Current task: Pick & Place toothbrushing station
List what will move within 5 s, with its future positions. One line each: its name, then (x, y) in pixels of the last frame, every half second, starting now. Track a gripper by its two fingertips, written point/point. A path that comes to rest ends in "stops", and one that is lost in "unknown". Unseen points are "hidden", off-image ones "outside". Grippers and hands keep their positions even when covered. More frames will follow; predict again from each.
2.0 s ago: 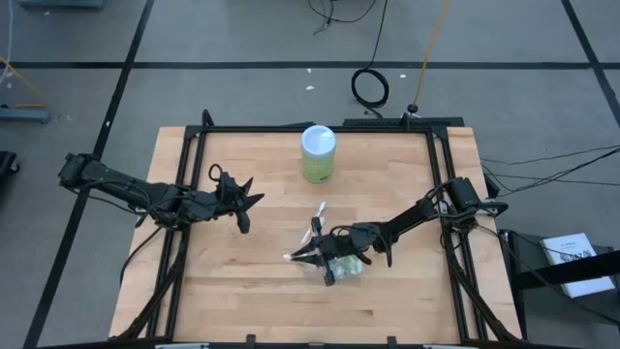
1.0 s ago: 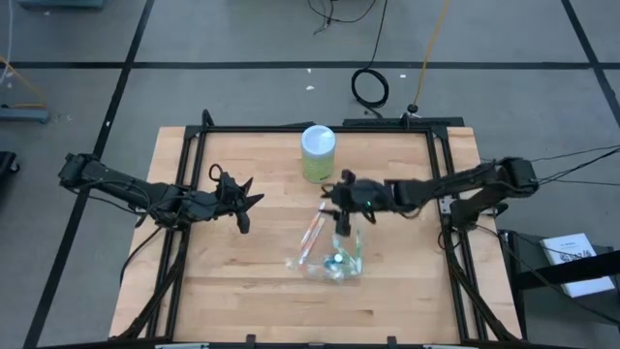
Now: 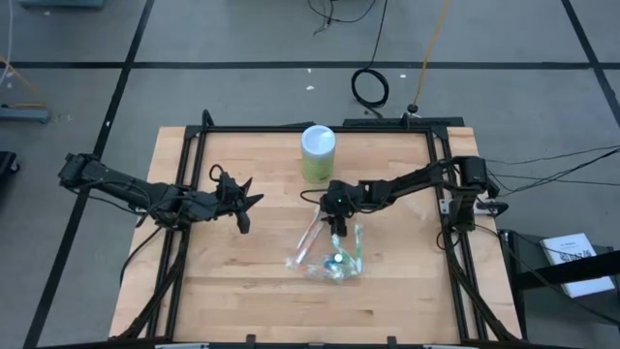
pink toothbrush: (310, 229) (312, 223) (311, 221) (310, 219) (309, 216) (312, 201) (310, 186) (314, 207) (311, 210) (310, 214) (309, 218)
robot's left gripper: (264, 193)/(264, 194) (263, 193)/(264, 194) (263, 193)/(264, 194) (264, 193)/(264, 194) (263, 193)/(264, 194) (263, 193)/(264, 194) (263, 193)/(264, 194) (268, 194)/(268, 195) (292, 192)/(297, 208) (312, 204)/(314, 220) (316, 206)/(318, 216)
robot's right gripper: (320, 218)/(320, 208) (326, 211)/(327, 200) (320, 204)/(320, 193) (319, 204)/(318, 194) (324, 208)/(323, 198) (328, 205)/(328, 204) (329, 188)/(329, 187) (333, 208)/(333, 208) (335, 206)/(335, 205) (327, 206)/(327, 206) (326, 209)/(326, 208)

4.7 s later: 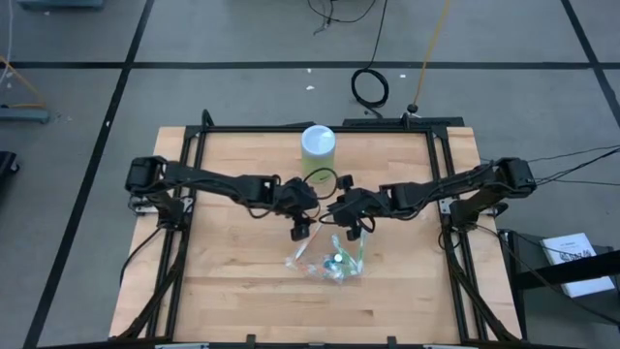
pink toothbrush: (309, 216) (309, 219) (309, 219) (321, 223) (329, 231) (327, 232) (326, 229) (330, 224) (326, 222) stops
robot's left gripper: (313, 205)/(315, 220) (317, 209)/(318, 213) (324, 212)/(324, 212) (330, 217)/(330, 217) (318, 213)/(318, 214) (308, 228)/(308, 228) (302, 228)/(302, 229) (310, 232)/(310, 233) stops
robot's right gripper: (327, 208)/(327, 207) (326, 210)/(326, 210) (321, 210)/(321, 208) (317, 212)/(317, 211) (328, 205)/(329, 198) (355, 198)/(357, 187) (358, 219)/(360, 208) (345, 226)/(345, 216) (342, 205)/(345, 196) (348, 202)/(353, 197) (340, 202)/(344, 197)

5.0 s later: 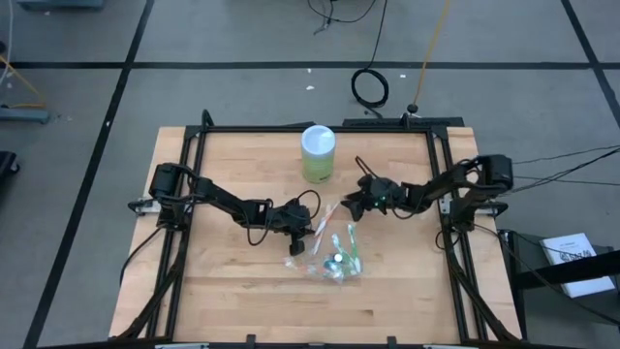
pink toothbrush: (327, 218) (326, 218) (324, 218) (321, 221) (321, 220) (321, 219) (321, 217) (321, 216) (320, 222) (319, 233) (317, 245)
robot's right gripper: (340, 202)/(344, 197) (333, 200)/(337, 195) (334, 198)/(334, 197) (324, 203)/(330, 197) (329, 199)/(338, 194) (325, 196)/(334, 191) (329, 193)/(336, 189) (329, 191)/(329, 191) (321, 187)/(321, 187) (324, 182)/(324, 182) (320, 226)/(320, 226)

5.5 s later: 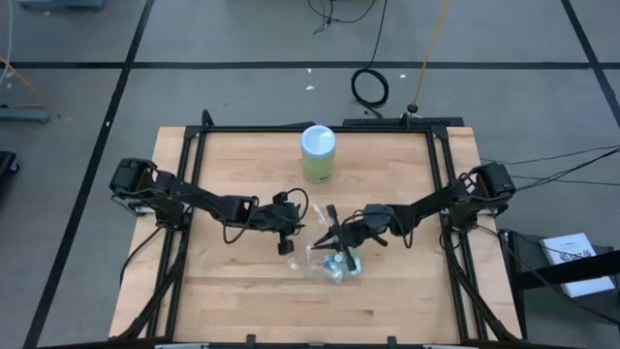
orange and white toothbrush: (325, 225) (325, 225) (326, 225) (326, 226) (326, 226) (322, 221) (319, 215) (313, 217) (301, 247) (294, 266) (293, 269)
robot's left gripper: (305, 224)/(305, 225) (305, 224)/(305, 225) (305, 224)/(305, 225) (305, 215)/(305, 216) (304, 215)/(304, 217) (304, 218)/(304, 219) (295, 211)/(296, 213) (290, 209)/(290, 211) stops
robot's right gripper: (310, 246)/(310, 246) (313, 244)/(310, 233) (323, 194)/(327, 180) (318, 214)/(321, 201) (311, 214)/(315, 203) (313, 209)/(314, 209) (309, 192)/(309, 192) (312, 216)/(312, 216) (298, 249)/(298, 248) (292, 267)/(292, 267) (293, 271)/(293, 270)

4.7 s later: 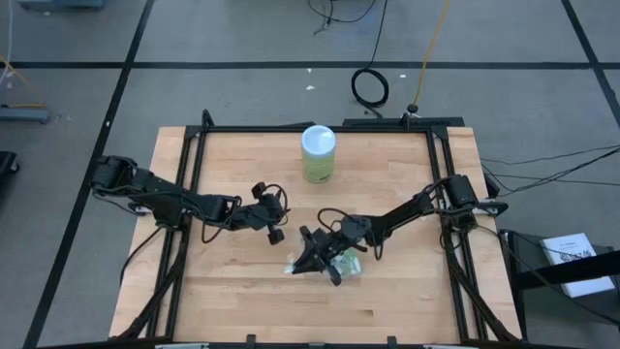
orange and white toothbrush: (294, 270) (292, 267) (289, 268) (287, 272) (293, 284) (308, 289) stops
robot's left gripper: (290, 207)/(291, 209) (290, 207)/(291, 209) (291, 207)/(292, 208) (291, 210)/(292, 211) (292, 210)/(292, 212) (292, 215)/(292, 216) (276, 233)/(276, 234) (238, 217)/(237, 219) (238, 216)/(238, 217) (235, 208)/(235, 210) (233, 211)/(233, 213)
robot's right gripper: (292, 271)/(291, 270) (294, 271)/(294, 270) (289, 265)/(289, 264) (284, 273)/(283, 271) (289, 277)/(285, 266) (310, 243)/(309, 230) (357, 216)/(355, 202) (386, 216)/(384, 204) (390, 207)/(390, 197) (388, 193)/(389, 183) (392, 191)/(393, 181)

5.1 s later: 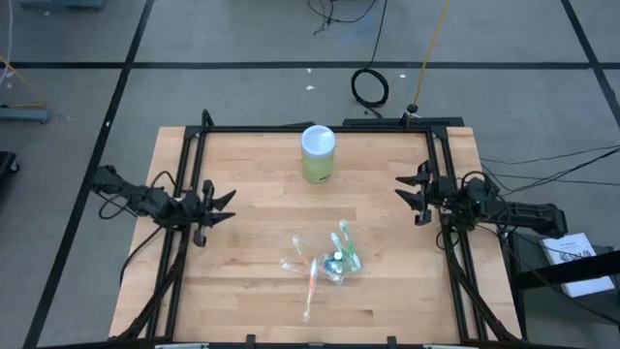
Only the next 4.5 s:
robot's left gripper: (235, 212)/(235, 213) (241, 204)/(241, 205) (243, 197)/(243, 198) stops

